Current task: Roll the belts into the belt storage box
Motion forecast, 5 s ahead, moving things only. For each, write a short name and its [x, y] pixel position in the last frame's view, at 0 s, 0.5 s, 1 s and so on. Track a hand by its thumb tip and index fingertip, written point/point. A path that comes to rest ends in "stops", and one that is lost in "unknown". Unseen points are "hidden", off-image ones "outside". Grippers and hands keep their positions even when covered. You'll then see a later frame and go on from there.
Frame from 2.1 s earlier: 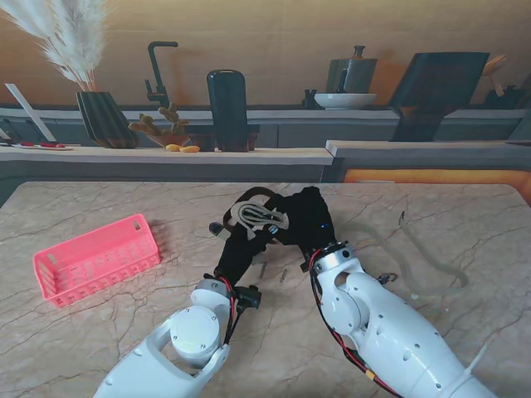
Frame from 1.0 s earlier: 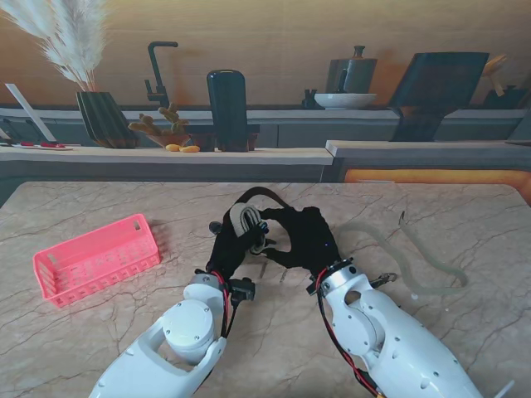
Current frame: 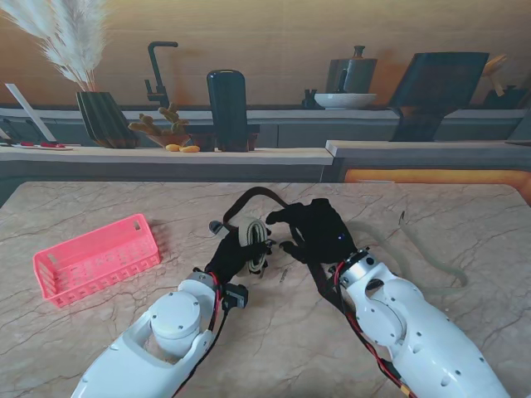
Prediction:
beige woven belt: [251, 242] [255, 251] [258, 259] [259, 264] [264, 254] [274, 239] [279, 229] [274, 224] [266, 225] [253, 231] [247, 233]
left robot hand: [272, 243]/[268, 231] [275, 251]/[270, 238] [279, 260]/[271, 245] [279, 266]/[271, 249] [279, 253]/[267, 237] [279, 246]/[268, 229] [279, 246]/[266, 227] [279, 243]/[268, 227] [279, 237]/[259, 221] [271, 229]/[256, 208] [263, 232]/[252, 203]
right robot hand: [280, 245]/[267, 221] [279, 249]/[262, 229] [277, 253]/[256, 237] [275, 257]/[252, 242] [280, 245]/[259, 231] [294, 233]/[275, 215] [302, 215]/[286, 196] [294, 209]/[281, 187] [279, 215]/[268, 192] [265, 237]/[255, 209] [252, 253]/[253, 219]

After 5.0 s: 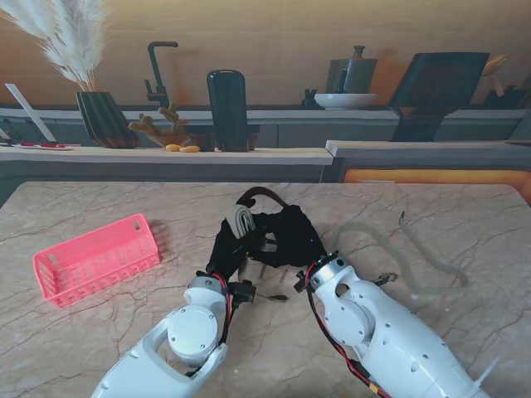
beige woven belt: [246, 233] [249, 236] [256, 250] [263, 264] [262, 270] [260, 273] [266, 257] [273, 236] [274, 221] [272, 223] [263, 226]
left robot hand: [263, 232]/[252, 203] [269, 235]/[262, 209] [276, 247]/[267, 226] [284, 259]/[272, 242] [284, 263]/[273, 247] [281, 266]/[271, 248] [277, 254]/[268, 236] [273, 244]/[263, 226] [273, 236]/[259, 218] [276, 239]/[260, 221] [271, 231]/[252, 210]
right robot hand: [251, 254]/[253, 219] [261, 266]/[258, 221] [271, 256]/[255, 224] [281, 247]/[253, 228] [278, 252]/[249, 241] [275, 256]/[249, 246] [285, 244]/[263, 230] [296, 227]/[277, 209] [296, 215]/[280, 194] [288, 214]/[274, 192] [274, 225]/[265, 200]

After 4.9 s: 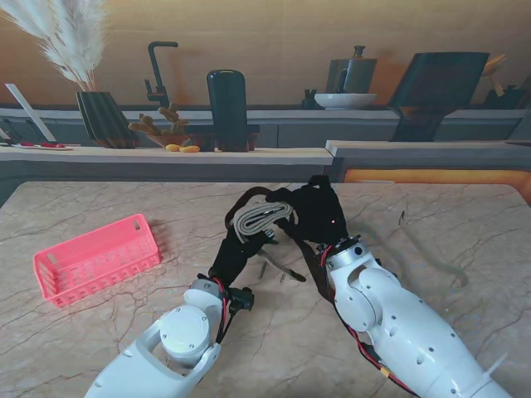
beige woven belt: [265, 225] [255, 229] [248, 232] [248, 234] [243, 235] [228, 228] [208, 222] [172, 222] [142, 233] [135, 237] [136, 239]
left robot hand: [272, 232]/[253, 211] [267, 228]/[250, 205] [266, 228]/[251, 203] [267, 230]/[257, 208] [261, 227]/[254, 210] [246, 219]/[238, 205] [227, 216]/[219, 202] [188, 227]/[179, 207] [150, 243]/[142, 216] [140, 245]/[136, 219] [143, 245]/[139, 220]
right robot hand: [277, 221]/[266, 198] [262, 239]/[258, 209] [254, 253]/[254, 218] [261, 252]/[260, 216] [270, 242]/[269, 209] [273, 243]/[274, 210] [277, 243]/[281, 211] [283, 242]/[288, 214] [286, 244]/[291, 218] stops

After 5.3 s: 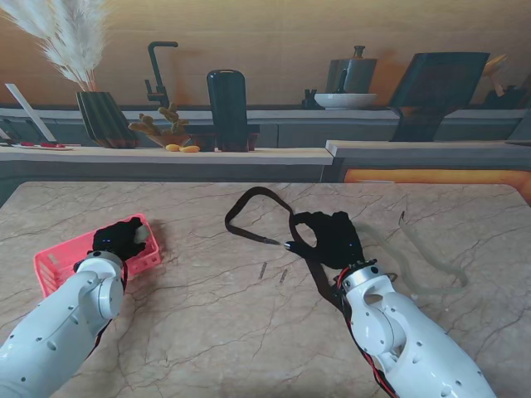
beige woven belt: [136, 240] [134, 244] [132, 248] [130, 250] [130, 251] hidden [129, 254] stops
left robot hand: [145, 245]/[140, 221] [151, 244]/[138, 224] [153, 240]/[135, 225] [148, 234]/[134, 225] [147, 229]/[134, 223] [166, 226]/[155, 212] [213, 237]/[205, 218] [244, 252]/[240, 232] [249, 257]/[247, 237] stops
right robot hand: [286, 245]/[292, 221] [287, 244]/[293, 221] [288, 244]/[293, 221] [289, 243]/[294, 221] [289, 242]/[294, 221] [294, 243]/[299, 221] [315, 262]/[314, 239] [351, 296]/[338, 274] [376, 320]/[359, 301] [379, 326]/[367, 311] [374, 327]/[369, 317]

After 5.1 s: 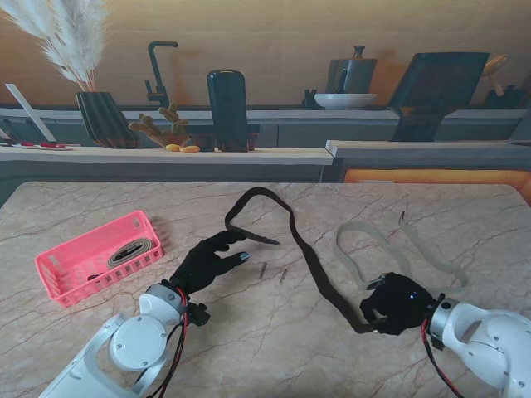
dark brown belt: [300, 255] [287, 243] [269, 226] [265, 222] [261, 219] [257, 217] [257, 221] [257, 225] [257, 227] stops
left robot hand: [247, 256]/[246, 237] [251, 256]/[248, 237] [251, 251]/[249, 225] [260, 250]/[253, 222] [269, 248]/[257, 219] [276, 246]/[260, 217] [274, 242]/[259, 216] [273, 239]/[258, 216] [271, 236]/[257, 214] [268, 233]/[255, 211] [271, 240]/[262, 217]
right robot hand: [373, 327]/[369, 318] [327, 296]/[327, 287] [293, 252]/[296, 238] [283, 241]/[287, 226] [272, 229]/[278, 214] [263, 219]/[270, 205] [260, 219]/[267, 206] [258, 220]/[264, 206] [263, 225]/[268, 206] [274, 234]/[276, 206] [274, 239]/[273, 204]

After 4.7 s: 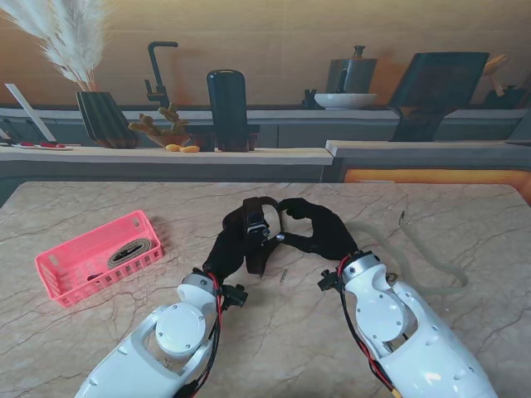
dark brown belt: [256, 229] [258, 232] [260, 234] [261, 226] [264, 225] [265, 232] [263, 238] [259, 243] stops
left robot hand: [267, 232]/[255, 210] [273, 244]/[266, 221] [281, 250]/[272, 228] [280, 247]/[272, 224] [280, 244]/[271, 225] [278, 244]/[269, 230] [269, 241]/[267, 233] [254, 234]/[267, 235] [261, 239]/[256, 230] [265, 247]/[251, 228] [274, 252]/[261, 225]
right robot hand: [279, 237]/[279, 206] [272, 239]/[271, 205] [269, 237]/[271, 218] [275, 222]/[277, 207] [277, 205]/[276, 193] [268, 214]/[270, 200] [264, 228]/[265, 211] [262, 246]/[259, 227] [261, 259]/[256, 231] [264, 267]/[254, 231] [273, 253]/[262, 211]

